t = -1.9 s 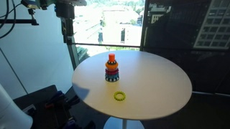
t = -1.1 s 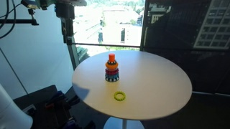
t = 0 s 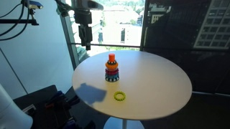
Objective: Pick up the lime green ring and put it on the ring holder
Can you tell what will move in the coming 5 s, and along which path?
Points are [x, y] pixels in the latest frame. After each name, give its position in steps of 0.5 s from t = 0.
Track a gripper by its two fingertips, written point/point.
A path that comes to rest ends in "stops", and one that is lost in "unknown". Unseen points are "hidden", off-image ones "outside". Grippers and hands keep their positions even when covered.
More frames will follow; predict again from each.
gripper: [88, 50]/[84, 47] [97, 58]/[91, 54] [103, 64]/[94, 60] [103, 64]/[94, 60] [105, 69]/[97, 63] [112, 75]/[105, 68] [118, 83]/[112, 75] [121, 90]/[116, 81] [120, 95]/[117, 85] [121, 100]/[119, 89] [120, 101]/[119, 91]

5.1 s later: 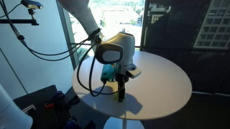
lime green ring: [120, 96] [120, 96] [120, 96] [120, 96] [121, 94] [123, 83] [123, 65] [119, 60] [116, 54] [112, 51] [112, 54]
gripper: [120, 101]/[120, 91] [121, 101]/[121, 90] [121, 101]/[121, 90] [120, 100]/[121, 91] [121, 99]/[122, 90] [125, 88]/[124, 80] [125, 70]/[124, 63] [120, 55]/[119, 49] [116, 51]/[115, 45] [114, 55]/[113, 50] [113, 59]/[112, 53]

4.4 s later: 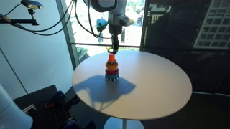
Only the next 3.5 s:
lime green ring: [112, 50] [112, 54] [112, 57] [112, 60] stops
gripper: [114, 54]/[113, 49] [113, 58]/[112, 53] [113, 59]/[112, 54] [114, 60]/[112, 54] [113, 57]/[110, 52] [108, 53]/[104, 48] [102, 44]/[100, 39] [99, 39]/[97, 35]

